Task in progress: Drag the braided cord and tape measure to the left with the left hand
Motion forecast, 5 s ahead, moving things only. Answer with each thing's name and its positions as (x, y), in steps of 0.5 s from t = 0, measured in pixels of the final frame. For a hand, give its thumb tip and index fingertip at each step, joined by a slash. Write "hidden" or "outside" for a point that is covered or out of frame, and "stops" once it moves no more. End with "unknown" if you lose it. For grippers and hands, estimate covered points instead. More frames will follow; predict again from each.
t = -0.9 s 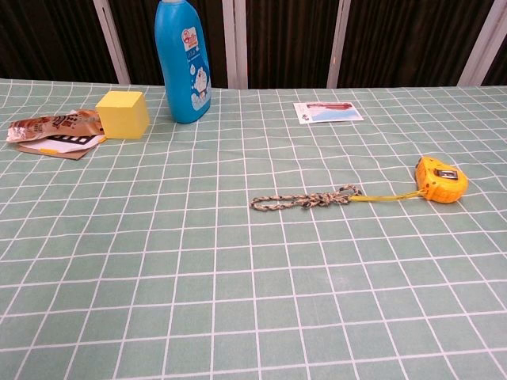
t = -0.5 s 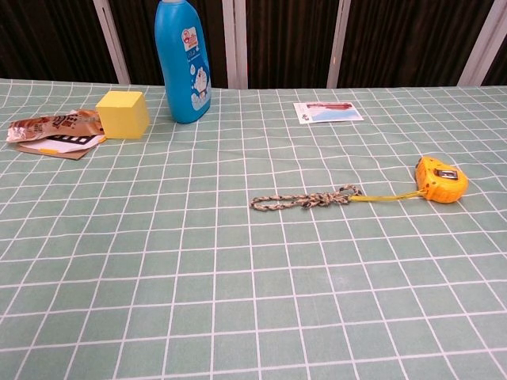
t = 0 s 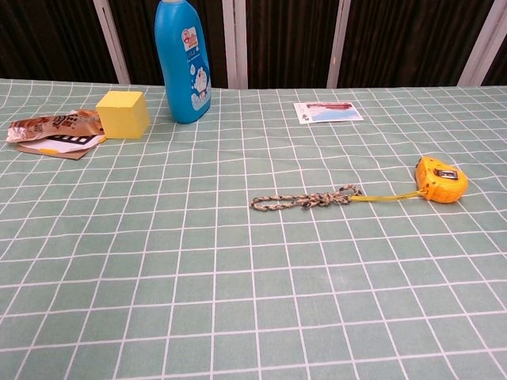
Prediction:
braided cord: (307, 199) (307, 199) (307, 199) (307, 199) (307, 199) (307, 199) (307, 199) (306, 200) (283, 180) (210, 150) (83, 139)
yellow tape measure: (440, 180) (440, 180) (440, 180) (440, 180) (440, 180) (440, 180) (440, 180) (440, 180) (422, 182) (351, 184) (233, 188)
left robot hand: outside (0, 170)/(9, 125) (148, 183)/(184, 132) (220, 192)/(235, 165) (247, 203)/(256, 186) (264, 211)/(268, 199) (265, 212)/(268, 202) (262, 209)/(265, 203) (237, 178)/(239, 172) (159, 136)/(163, 130) (29, 114)/(30, 108)

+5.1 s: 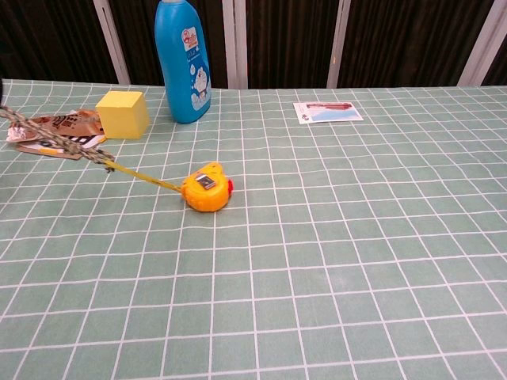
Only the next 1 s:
braided cord: (55, 139) (6, 152) (16, 196)
yellow tape measure: (207, 188) (142, 191) (142, 191)

